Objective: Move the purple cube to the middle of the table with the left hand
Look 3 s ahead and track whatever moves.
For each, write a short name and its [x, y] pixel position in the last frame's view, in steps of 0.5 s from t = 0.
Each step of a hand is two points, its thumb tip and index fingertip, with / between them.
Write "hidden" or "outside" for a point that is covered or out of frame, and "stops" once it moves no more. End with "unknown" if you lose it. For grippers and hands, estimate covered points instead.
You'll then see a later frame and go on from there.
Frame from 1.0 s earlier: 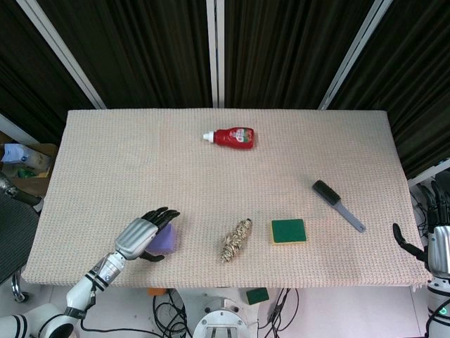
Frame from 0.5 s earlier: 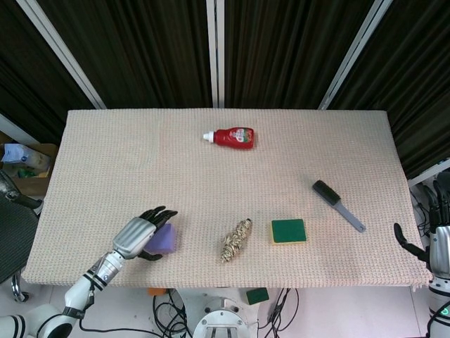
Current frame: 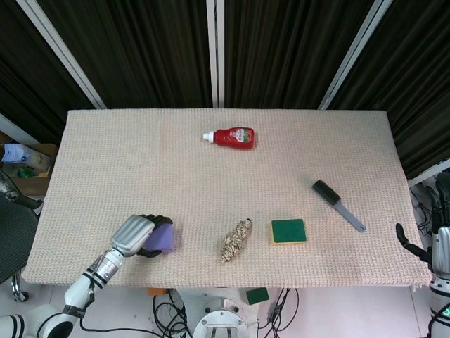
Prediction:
purple cube: [160, 238] [198, 198] [239, 172] [256, 171] stops
left robot hand: [161, 251]/[172, 223] [198, 212]/[212, 182] [240, 185]/[252, 157] [258, 184]/[268, 154] [250, 185]/[265, 145] [198, 189]/[202, 146] [122, 207]/[104, 165]
right robot hand: [398, 224]/[427, 187] [389, 223]/[415, 186] [380, 223]/[401, 184] [378, 222]/[399, 184] [383, 223]/[404, 185] [392, 228]/[411, 191] [403, 240]/[416, 202]

